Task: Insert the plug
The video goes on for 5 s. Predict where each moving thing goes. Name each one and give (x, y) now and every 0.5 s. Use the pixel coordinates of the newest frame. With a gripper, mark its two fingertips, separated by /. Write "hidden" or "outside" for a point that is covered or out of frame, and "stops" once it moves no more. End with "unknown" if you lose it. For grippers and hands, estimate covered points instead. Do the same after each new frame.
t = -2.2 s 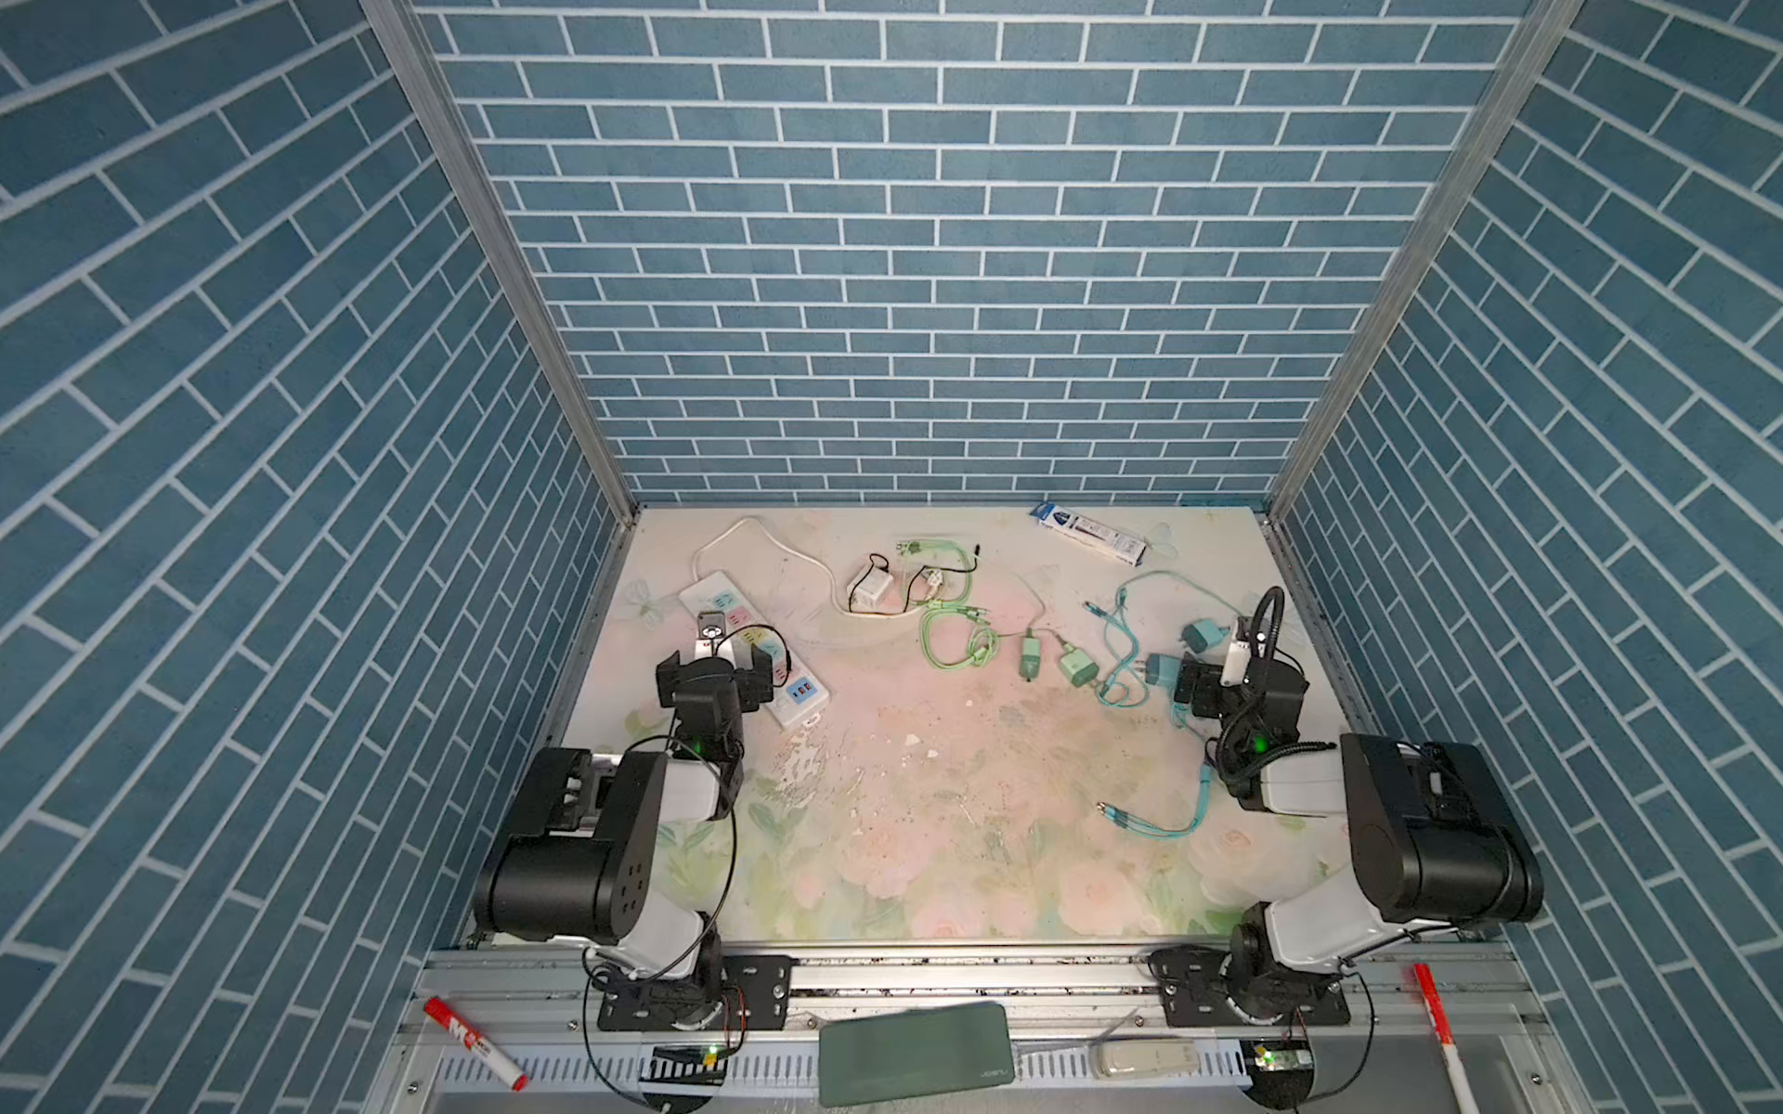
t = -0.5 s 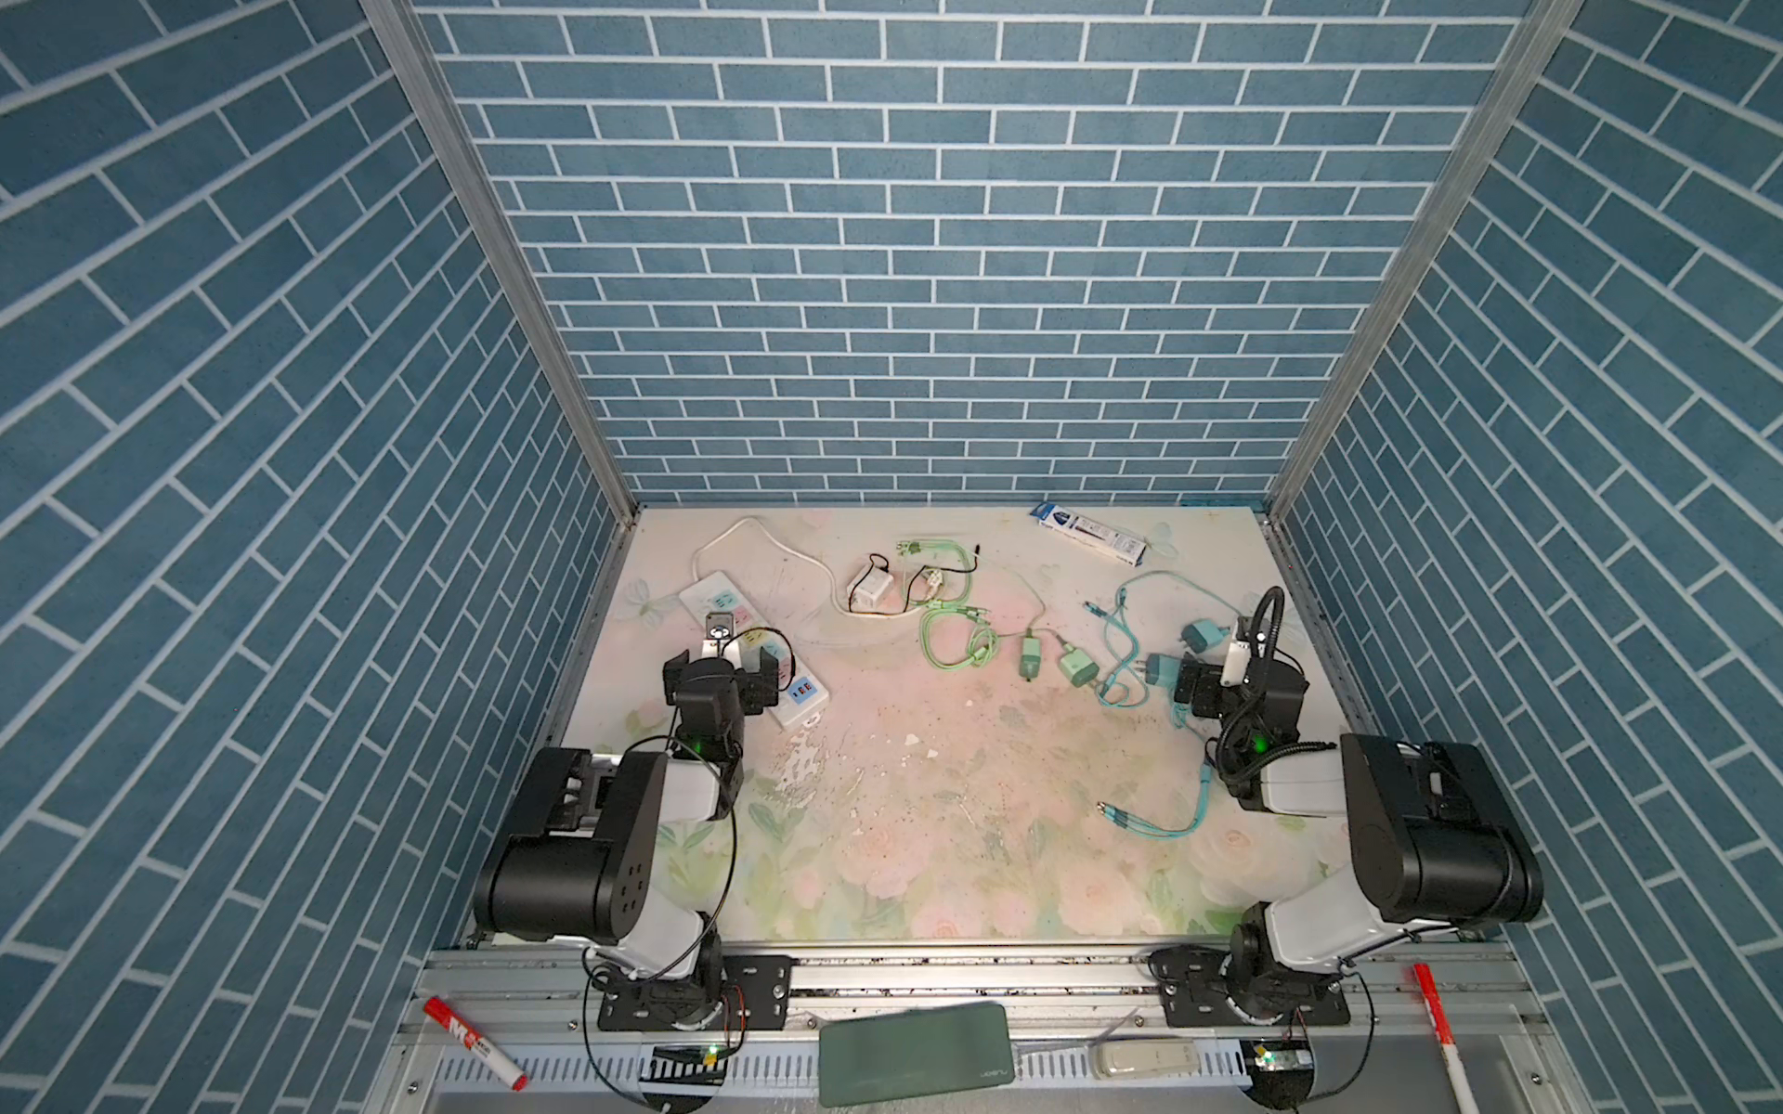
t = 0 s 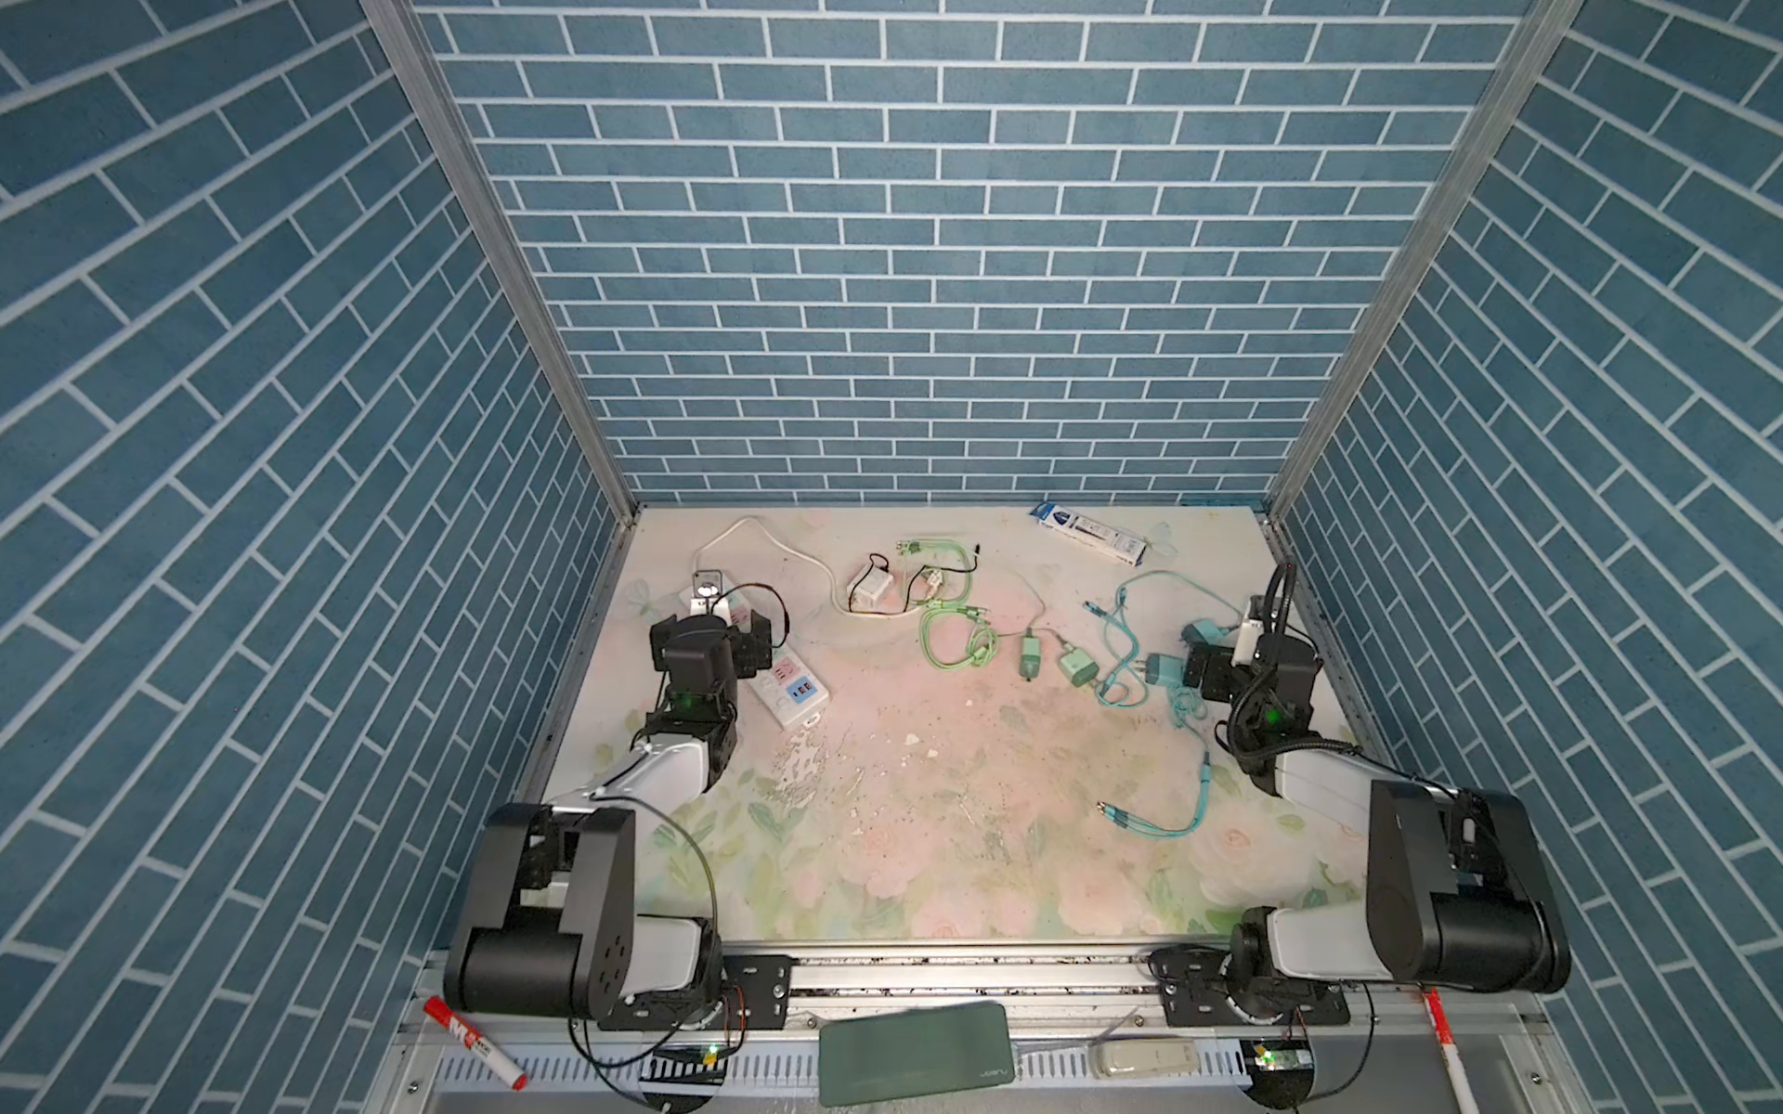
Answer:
white power strip with coloured sockets: (755, 649) (755, 649) (755, 649) (755, 649) (753, 651) (752, 653) (751, 663) (763, 677) (808, 698) (859, 716) (876, 706)
robot's left gripper: (680, 620)/(752, 616) (666, 635)/(741, 621) (682, 661)/(753, 642) (696, 632)/(761, 618) (699, 630)/(760, 614) (698, 639)/(757, 620) (708, 664)/(761, 638) (726, 678)/(774, 654) (785, 694)/(835, 677) (839, 707)/(886, 682) (859, 697)/(907, 667)
robot's right gripper: (1198, 643)/(1267, 653) (1184, 624)/(1253, 637) (1119, 643)/(1187, 651) (1108, 667)/(1178, 670) (1092, 682)/(1161, 679) (1043, 684)/(1110, 670) (1020, 690)/(1084, 675) (1014, 697)/(1077, 678) (1018, 709)/(1080, 688) (1016, 713)/(1079, 692) (1005, 713)/(1066, 693)

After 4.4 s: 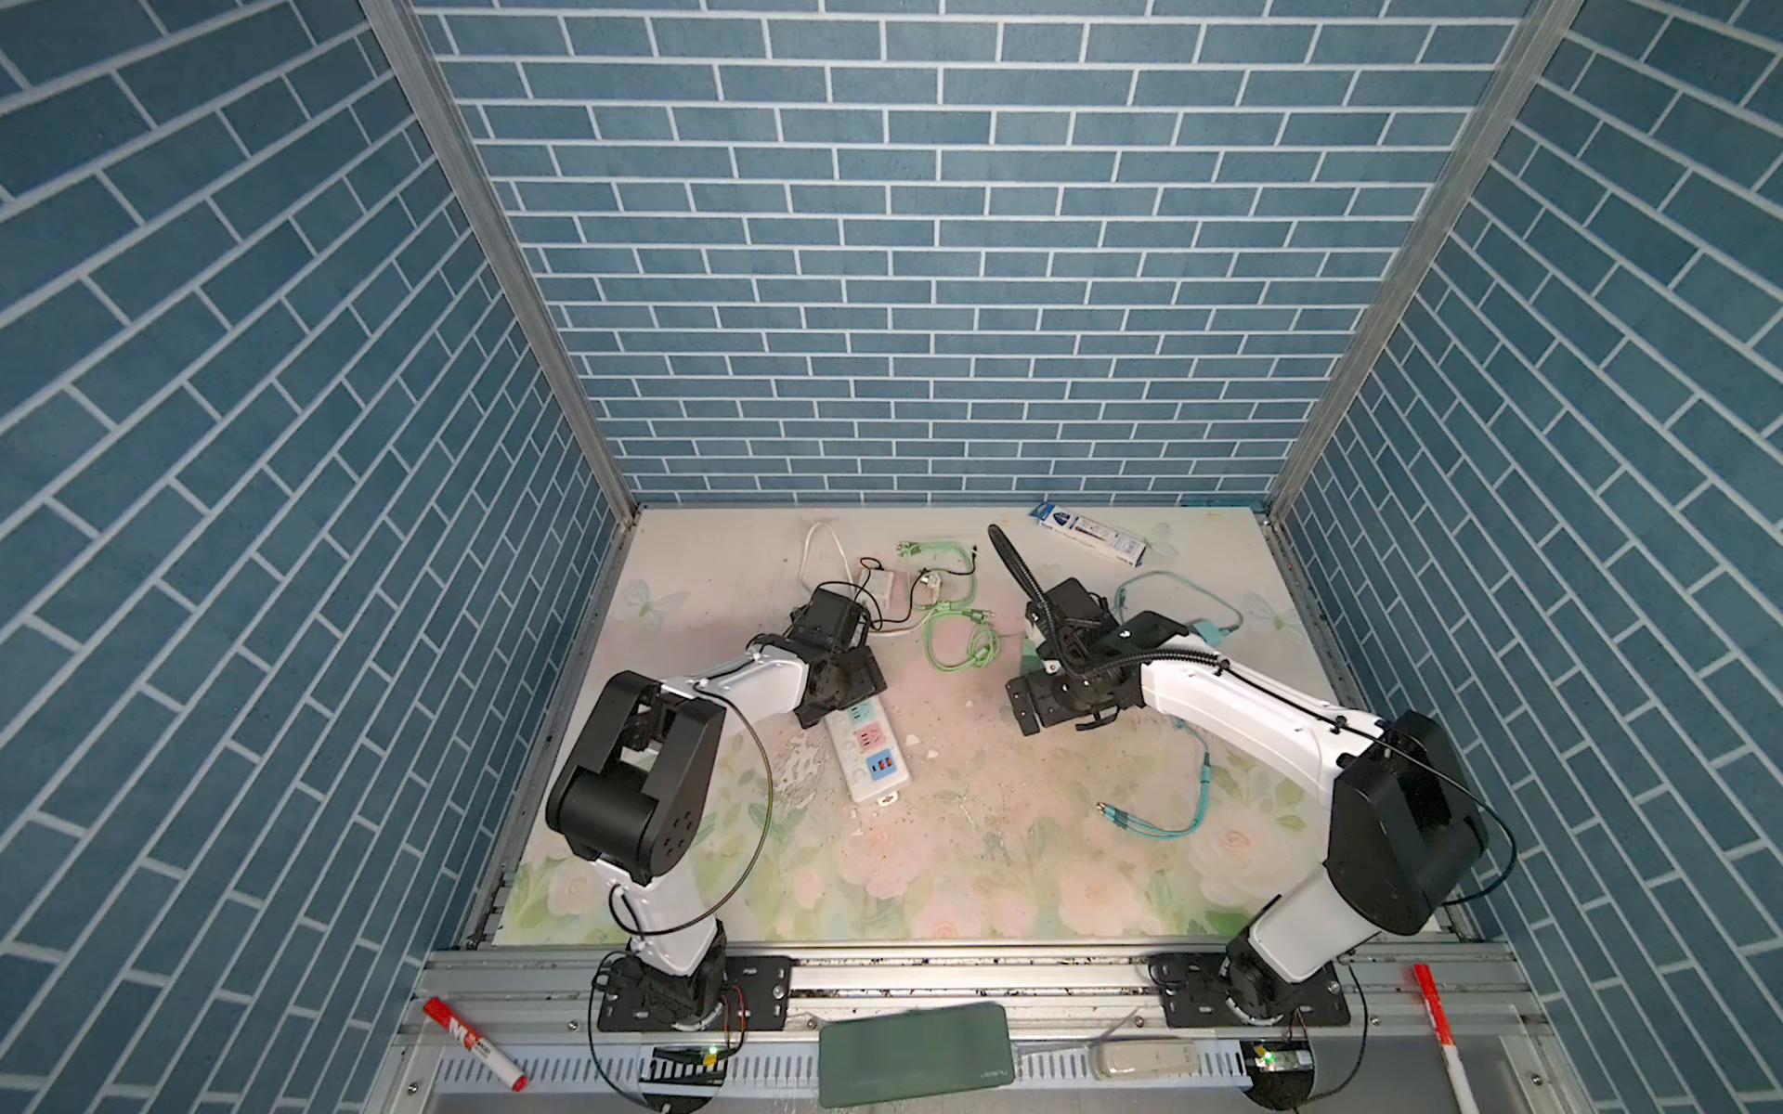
white power strip with coloured sockets: (855, 719) (872, 708) (885, 698) (880, 696) (877, 696) (875, 693) (873, 691) (903, 703) (965, 727) (989, 732) (989, 732)
robot's left gripper: (827, 706)/(875, 682) (859, 697)/(905, 668) (855, 701)/(911, 673) (807, 628)/(873, 617) (774, 616)/(831, 611) (783, 617)/(828, 605) (759, 626)/(799, 610) (757, 666)/(791, 654) (814, 724)/(851, 715) (824, 751)/(873, 737) (804, 699)/(865, 690)
robot's right gripper: (1018, 713)/(1080, 691) (1006, 713)/(1068, 693) (996, 709)/(1055, 690) (990, 701)/(1052, 689) (985, 702)/(1048, 693) (992, 713)/(1056, 705) (992, 715)/(1056, 706) (1012, 703)/(1078, 695) (1058, 688)/(1125, 693) (1119, 681)/(1187, 692) (1119, 668)/(1187, 673)

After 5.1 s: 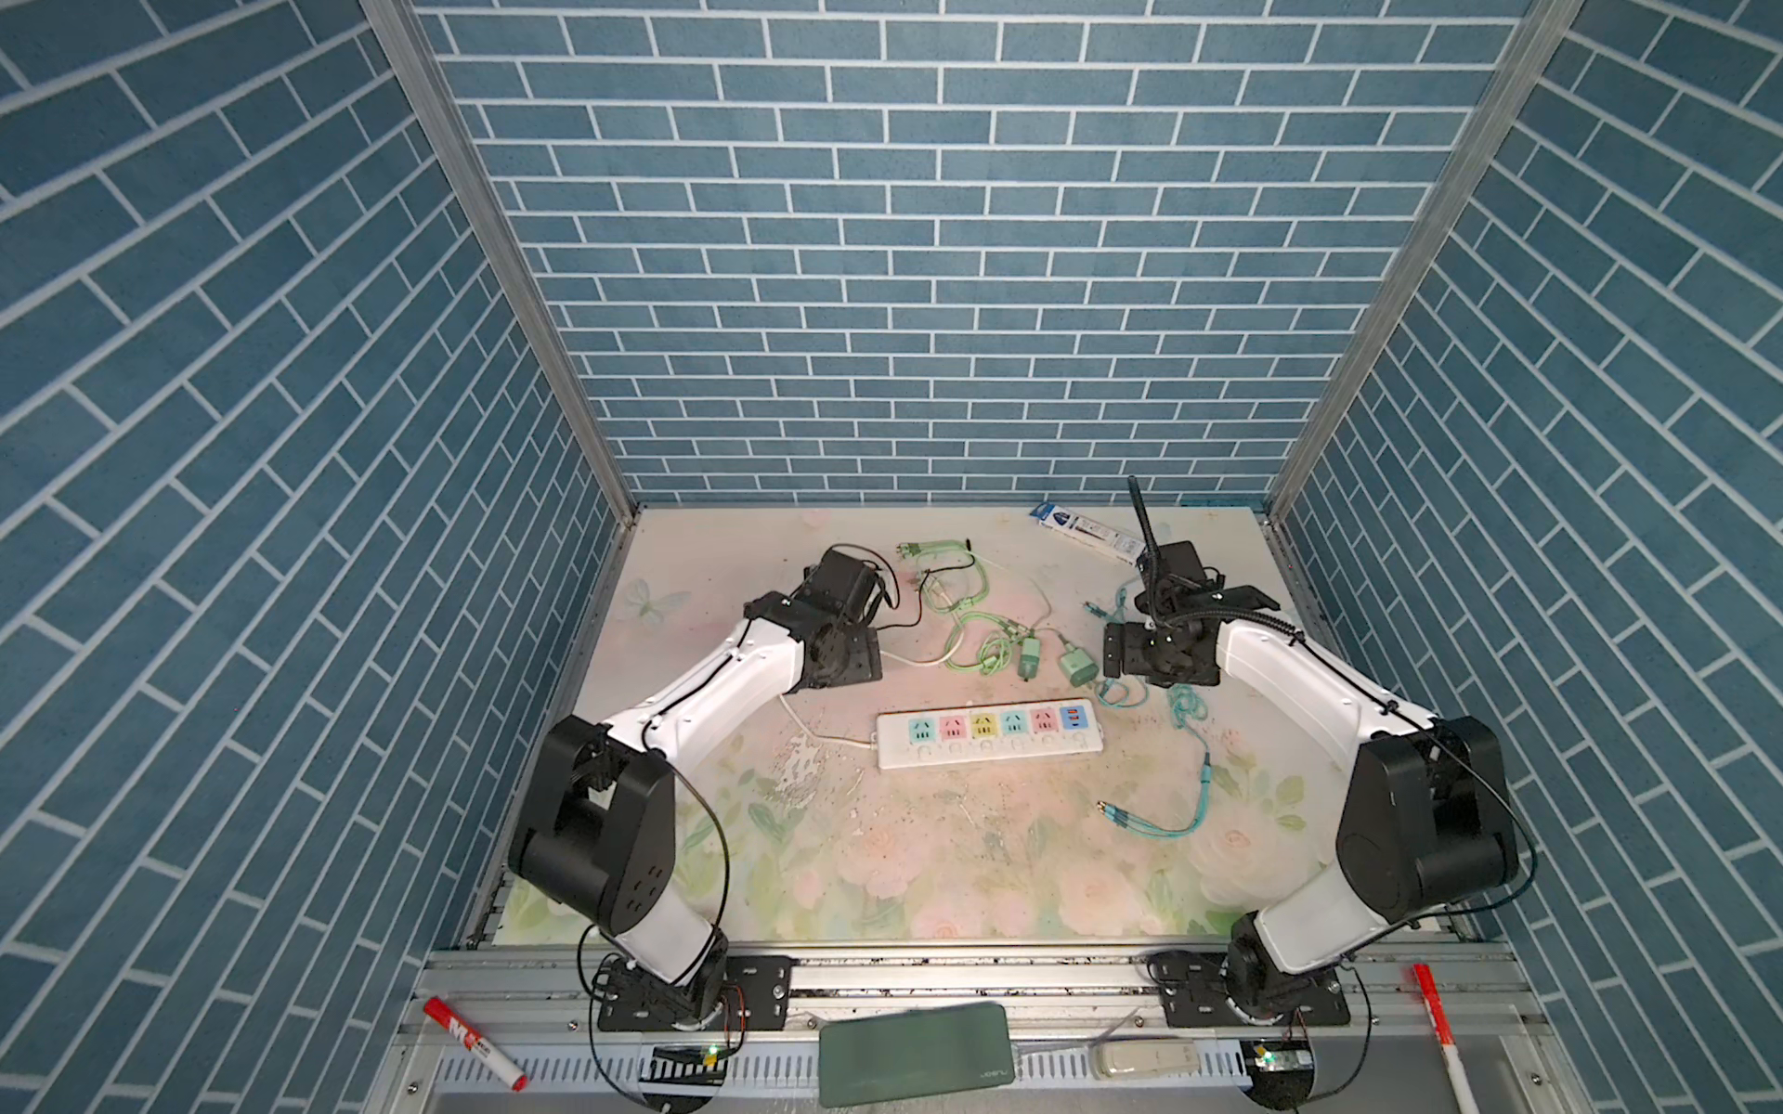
white charger plug with black cable: (883, 593) (883, 593) (883, 593) (883, 593) (882, 592) (880, 590) (922, 549) (954, 559) (974, 568) stops
robot's left gripper: (806, 673)/(864, 664) (857, 587)/(903, 582) (855, 582)/(899, 574) (856, 598)/(898, 591) (861, 598)/(893, 594) (863, 554)/(898, 552) (899, 530)/(931, 534) (957, 567)/(985, 581) (957, 558)/(984, 575) (959, 569)/(986, 587) (962, 578)/(988, 597)
robot's right gripper: (1111, 662)/(1178, 667) (1091, 636)/(1155, 643) (1090, 638)/(1154, 645) (1083, 635)/(1146, 643) (1076, 636)/(1138, 644) (1028, 598)/(1084, 607) (1029, 570)/(1085, 578) (1013, 569)/(1055, 579) (979, 573)/(1020, 581) (968, 560)/(1007, 567) (956, 573)/(985, 577)

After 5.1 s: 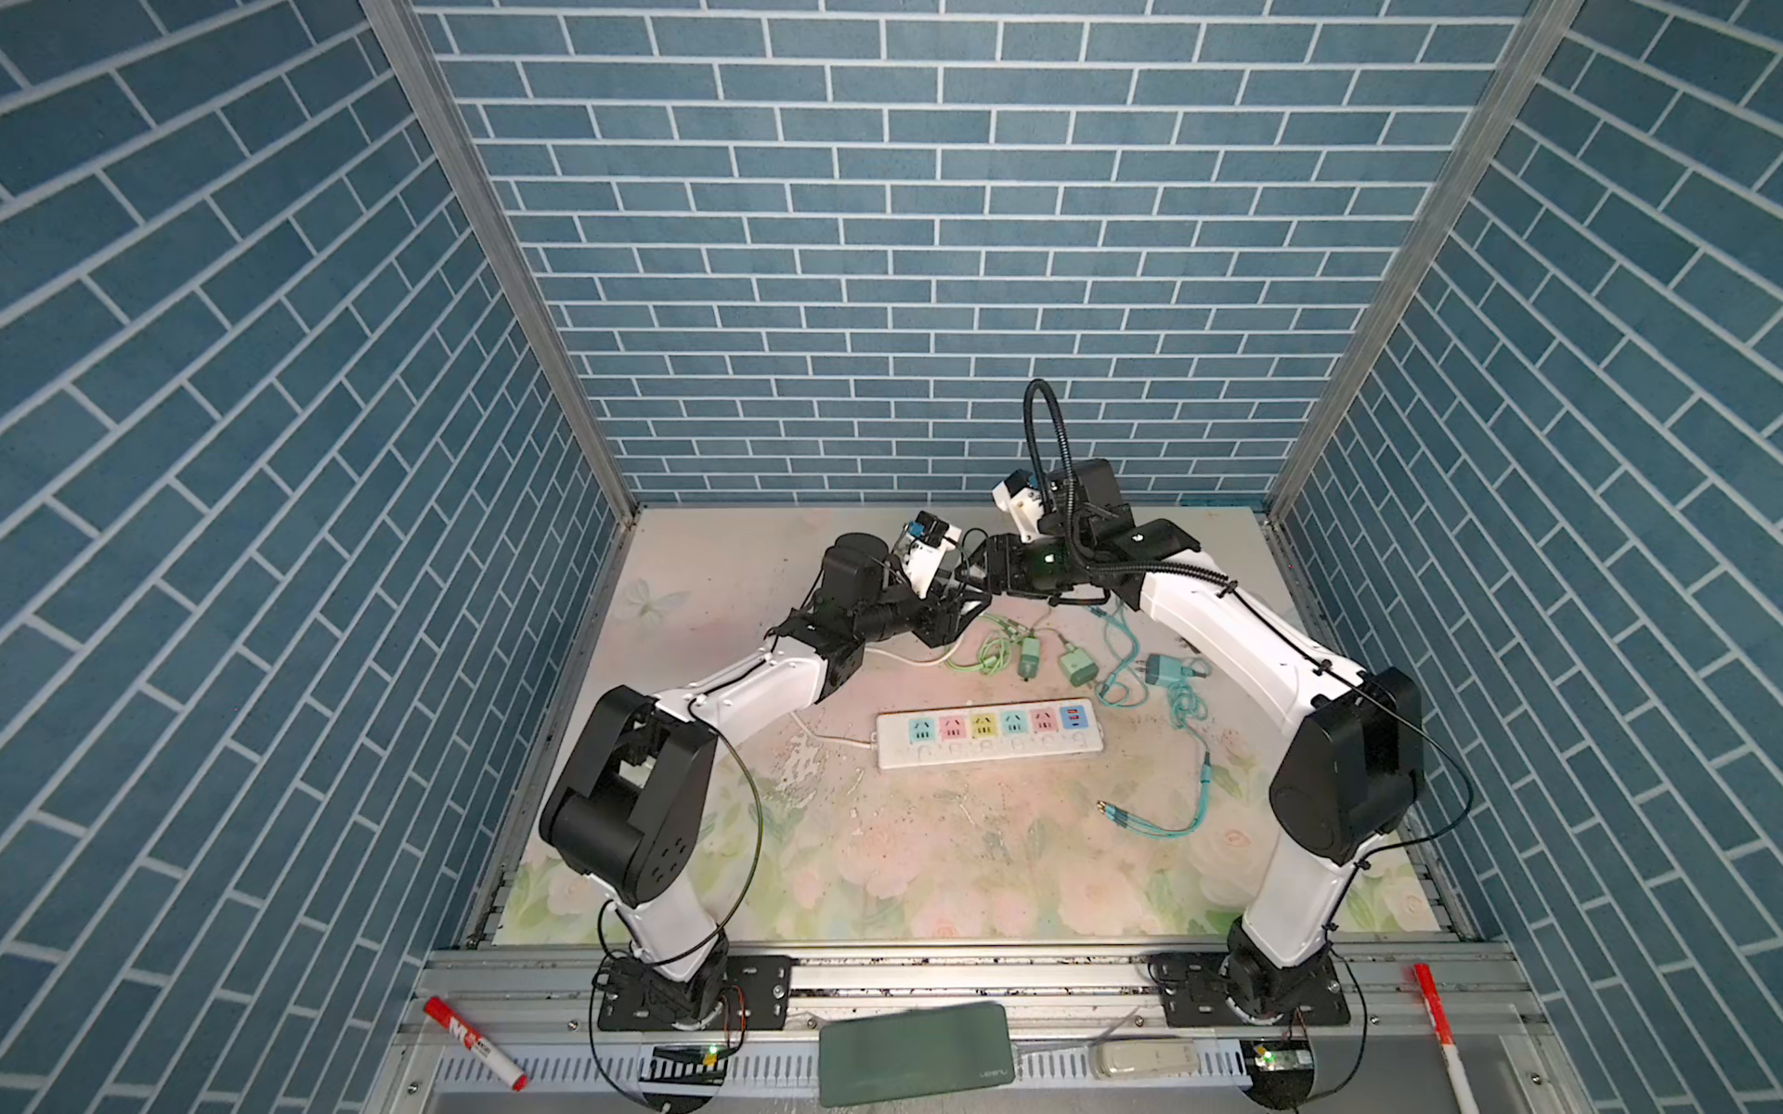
white charger plug with black cable: (975, 576) (977, 578) (980, 581) (990, 587) (1008, 601) (999, 616) (971, 659) hidden hidden hidden hidden
robot's left gripper: (964, 580)/(990, 599) (965, 582)/(990, 601) (965, 584)/(990, 603) (960, 585)/(992, 610) (928, 571)/(959, 589) (896, 570)/(934, 584) (869, 621)/(910, 638) (794, 664)/(846, 671) (768, 692)/(821, 691) (757, 698)/(813, 694) (755, 702)/(811, 698)
robot's right gripper: (957, 574)/(983, 577) (959, 578)/(979, 580) (963, 581)/(978, 582) (972, 588)/(989, 588) (1003, 583)/(1023, 581) (994, 591)/(1012, 589) (961, 644)/(979, 640) (938, 683)/(958, 676) (920, 705)/(942, 702) stops

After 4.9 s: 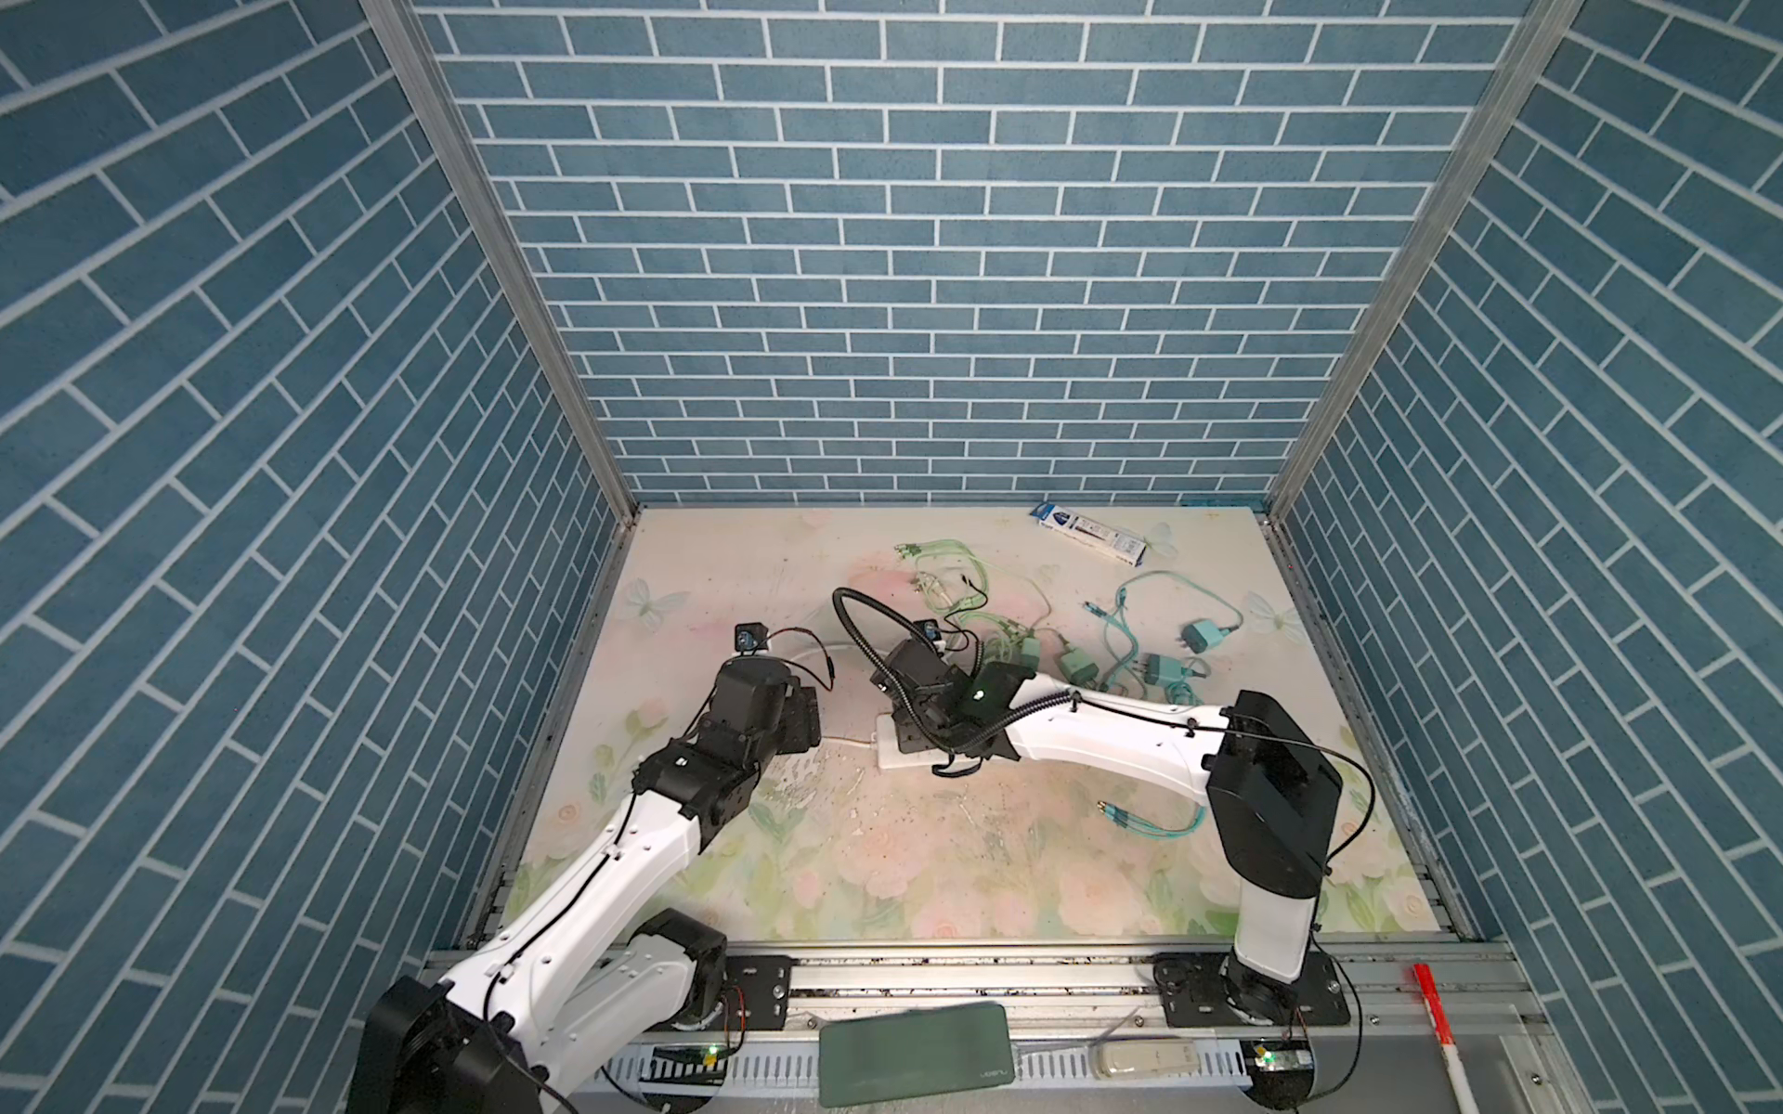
white power strip with coloured sockets: (989, 732) (991, 734) (992, 735) (989, 733) (982, 728) (979, 727) (977, 725) (965, 717) (942, 707) stops
robot's left gripper: (755, 701)/(811, 697) (755, 702)/(810, 698) (753, 702)/(809, 697) (753, 702)/(809, 697) (749, 706)/(805, 701) (749, 706)/(805, 701) (747, 707)/(804, 702) (742, 705)/(800, 699) (716, 708)/(790, 698) (705, 712)/(782, 700) (719, 703)/(795, 694)
robot's right gripper: (911, 715)/(933, 711) (916, 716)/(937, 713) (921, 722)/(943, 718) (916, 720)/(938, 715) (905, 714)/(927, 709) (904, 717)/(926, 713) (903, 722)/(925, 719) (894, 723)/(916, 720) (857, 712)/(879, 708) (847, 750)/(896, 740) (902, 719)/(955, 712)

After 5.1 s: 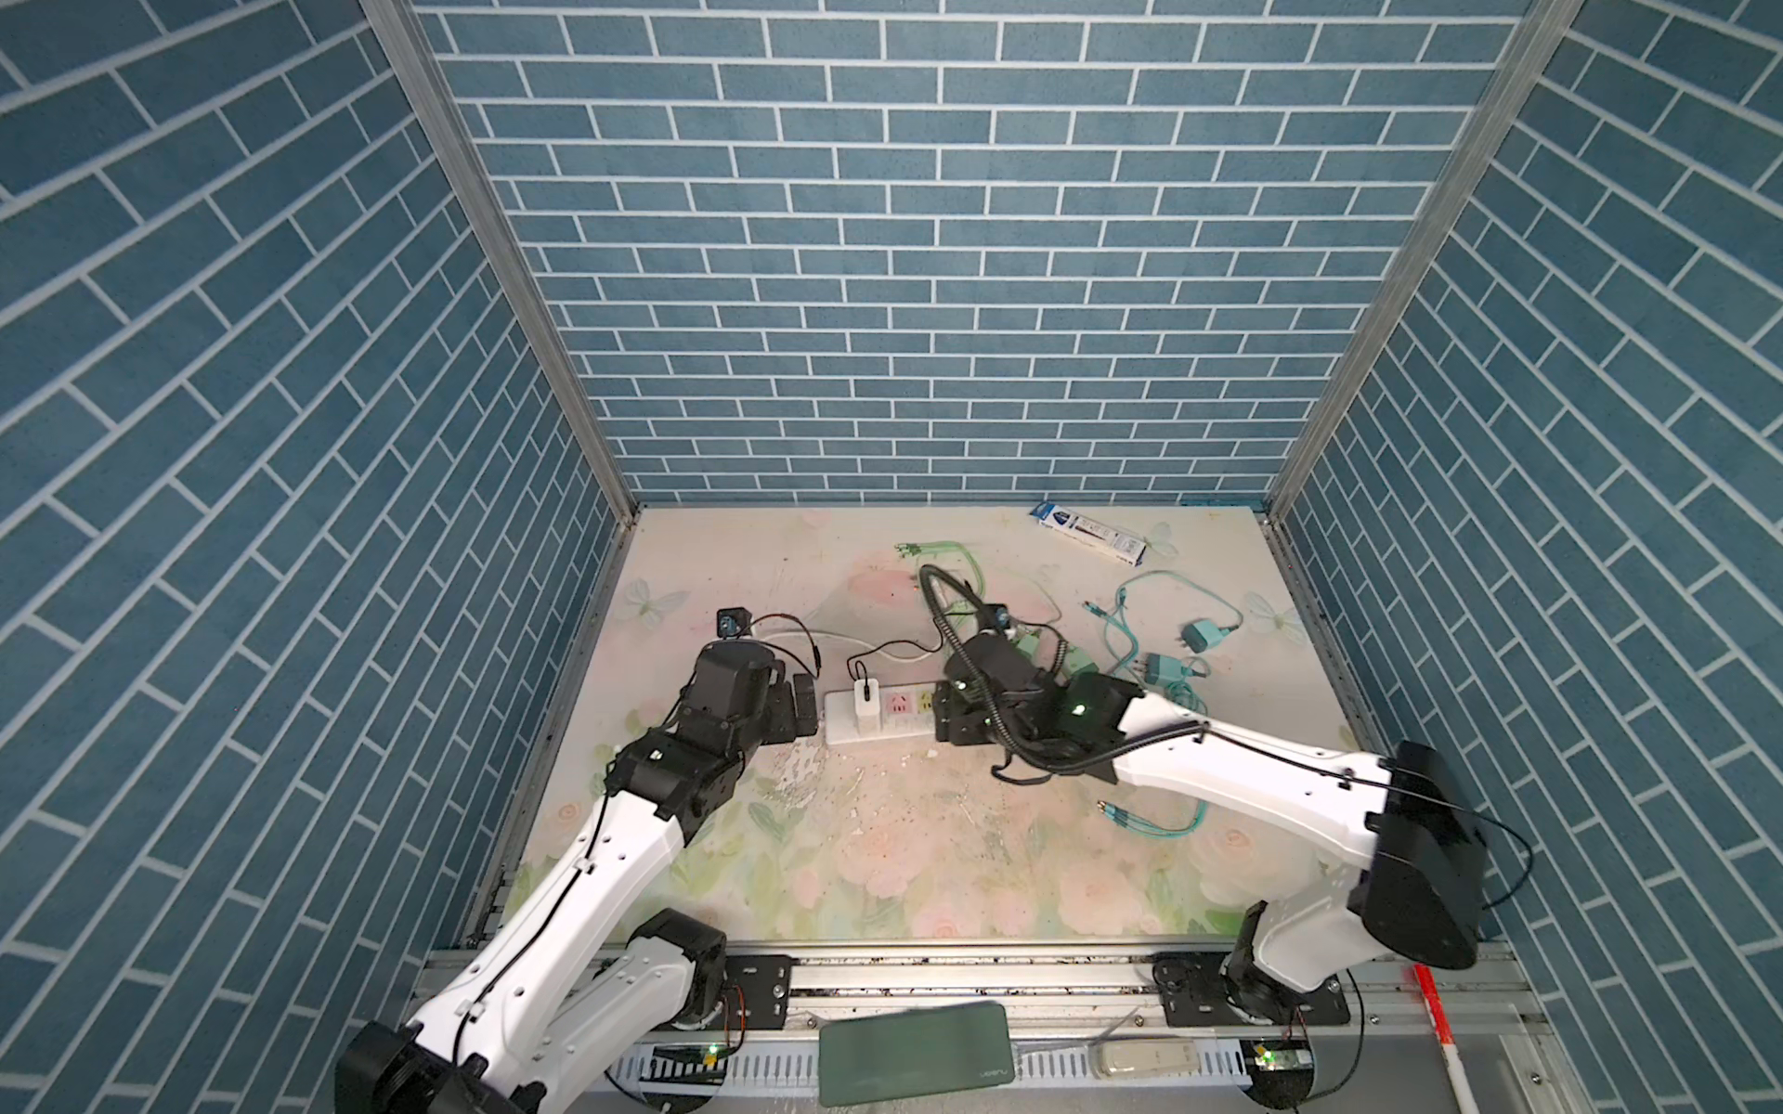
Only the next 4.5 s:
robot's left gripper: (729, 693)/(805, 686) (833, 636)/(905, 649) (981, 601)/(1039, 630) (1028, 617)/(1080, 649) (1026, 612)/(1079, 643) (1015, 626)/(1056, 650) (1006, 628)/(1041, 647) (1010, 637)/(1039, 652) (1014, 644)/(1033, 655) (1031, 598)/(1052, 611)
robot's right gripper: (935, 701)/(988, 699) (1088, 662)/(1140, 682) (1132, 655)/(1177, 681) (1158, 651)/(1200, 678) (1153, 653)/(1194, 679) (1158, 647)/(1198, 673) (1160, 639)/(1200, 665) stops

